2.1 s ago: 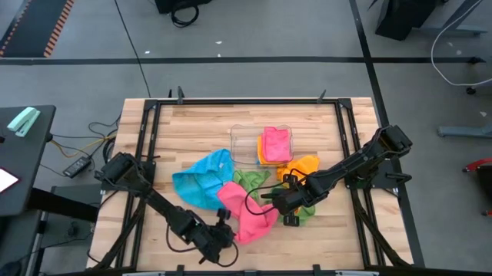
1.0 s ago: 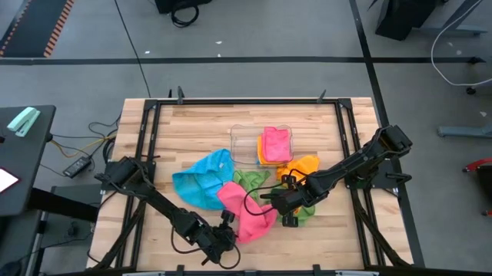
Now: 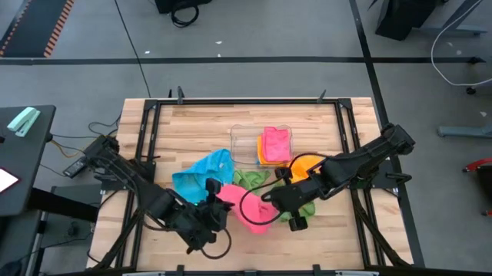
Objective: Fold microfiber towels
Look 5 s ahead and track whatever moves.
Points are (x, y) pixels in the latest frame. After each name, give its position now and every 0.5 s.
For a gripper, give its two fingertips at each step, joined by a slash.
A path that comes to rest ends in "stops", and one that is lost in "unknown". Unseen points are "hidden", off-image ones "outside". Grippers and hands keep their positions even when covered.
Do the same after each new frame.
pink microfiber towel: (248, 207) (246, 209) (245, 208) (264, 218) (272, 222) (260, 228) (255, 214) (249, 193) (238, 171) (240, 151) (240, 148)
robot's left gripper: (234, 204)/(234, 205) (220, 197)/(220, 199) (210, 206)/(210, 207) (205, 243)/(205, 244) (226, 225)/(225, 235) (226, 225)/(227, 236) (230, 226)/(231, 236) (234, 217)/(237, 228) (235, 200)/(239, 208) (240, 187)/(242, 190) (241, 170)/(246, 179)
robot's right gripper: (273, 206)/(273, 206) (279, 199)/(279, 198) (284, 194)/(284, 194) (292, 225)/(292, 225) (278, 212)/(278, 212) (267, 224)/(266, 224) (256, 201)/(256, 201) (248, 179)/(248, 178) (238, 153)/(238, 152) (239, 124)/(239, 124) (239, 121)/(239, 121)

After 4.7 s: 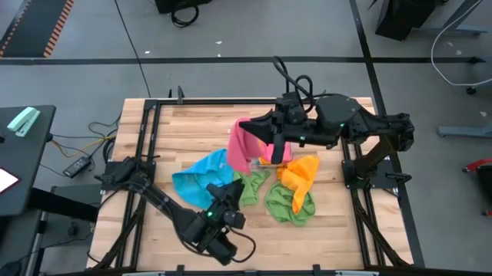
pink microfiber towel: (244, 146) (238, 150) (248, 151) (252, 161) (257, 170) (261, 178) (261, 181) (261, 183) (263, 187) (264, 192) (266, 197)
robot's left gripper: (241, 179)/(244, 184) (241, 169)/(246, 177) (243, 171)/(246, 175) (243, 161)/(248, 167) (240, 163)/(245, 169) (228, 172)/(231, 177) (225, 166)/(232, 176) (223, 174)/(229, 185) (231, 173)/(239, 188) (237, 189)/(243, 202) (241, 198)/(245, 211)
robot's right gripper: (239, 124)/(239, 123) (239, 122)/(239, 121) (254, 131)/(254, 131) (261, 154)/(261, 154) (266, 165)/(266, 164) (267, 165)/(267, 164) (268, 166)/(268, 165) (269, 171)/(269, 170) (269, 171)/(269, 170) (273, 181)/(272, 181) (274, 186)/(274, 185)

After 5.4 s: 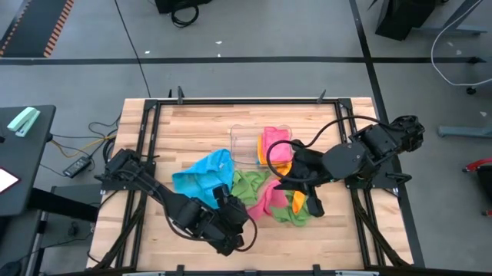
pink microfiber towel: (268, 199) (266, 199) (259, 205) (244, 223) (244, 249) (236, 237) (232, 229) (231, 225) (229, 221) (229, 215) (229, 212)
robot's left gripper: (244, 204)/(248, 218) (248, 208)/(250, 216) (240, 218)/(240, 218) (222, 234)/(222, 236) (211, 267)/(210, 268) (204, 237)/(204, 237) (199, 222)/(200, 223) (198, 215)/(198, 216) (194, 207)/(194, 208) (189, 196)/(189, 197) (187, 193)/(188, 195)
robot's right gripper: (274, 188)/(274, 188) (273, 188)/(272, 188) (271, 194)/(271, 194) (269, 214)/(269, 213) (277, 242)/(277, 241) (268, 215)/(268, 214) (255, 192)/(255, 192) (252, 178)/(252, 177) (244, 172)/(244, 171) (240, 161)/(240, 161) (239, 163)/(239, 162)

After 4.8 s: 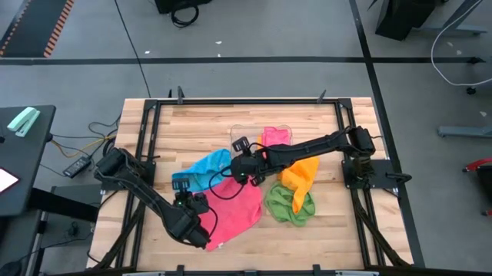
robot's left gripper: (187, 193)/(187, 194) (192, 198)/(192, 199) (193, 198)/(193, 199) (193, 199)/(193, 199) (196, 203)/(196, 204) (192, 204)/(192, 205) (186, 201)/(186, 203) (192, 209)/(192, 210) (204, 222)/(204, 223) (205, 234)/(205, 236) (206, 237)/(207, 238)
robot's right gripper: (239, 160)/(239, 159) (240, 165)/(240, 165) (242, 172)/(242, 172) (246, 172)/(245, 172) (246, 177)/(246, 177) (249, 175)/(249, 174) (248, 168)/(248, 167) (249, 179)/(249, 178) (254, 189)/(254, 189) (251, 186)/(250, 186) (253, 195)/(253, 195)

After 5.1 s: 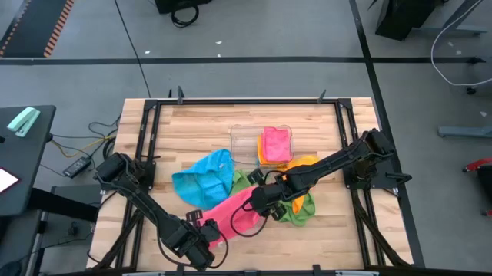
robot's left gripper: (207, 238)/(207, 239) (207, 240)/(207, 241) (207, 239)/(208, 243) (195, 231)/(197, 239) (198, 218)/(199, 224) (196, 214)/(197, 217) (196, 215)/(196, 218) (201, 218)/(202, 220) (194, 207)/(196, 213) (194, 207)/(197, 214) (197, 208)/(202, 218)
robot's right gripper: (254, 197)/(254, 197) (255, 201)/(255, 201) (255, 202)/(255, 202) (255, 202)/(255, 202) (254, 203)/(253, 202) (254, 203)/(254, 202) (272, 215)/(268, 210) (251, 203)/(247, 195) (251, 205)/(248, 198) stops

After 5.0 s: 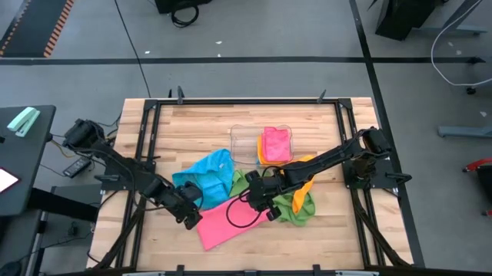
pink microfiber towel: (229, 222) (229, 222) (229, 223) (226, 230) (220, 231) (215, 232) (209, 233) (212, 227) stops
robot's left gripper: (197, 208)/(202, 218) (196, 215)/(201, 225) (197, 221)/(198, 223) (196, 240)/(196, 241) (187, 241)/(187, 242) (176, 238)/(177, 238) (174, 236)/(174, 237) (188, 223)/(188, 223) (191, 216)/(191, 217) (180, 225)/(181, 226) (178, 223)/(179, 224)
robot's right gripper: (252, 207)/(248, 200) (252, 208)/(248, 201) (252, 208)/(248, 201) (246, 211)/(242, 204) (241, 217)/(236, 210) (236, 221)/(233, 215) (237, 216)/(234, 209) (236, 218)/(233, 212) (231, 223)/(228, 216) (231, 208)/(228, 201) (234, 208)/(231, 200)

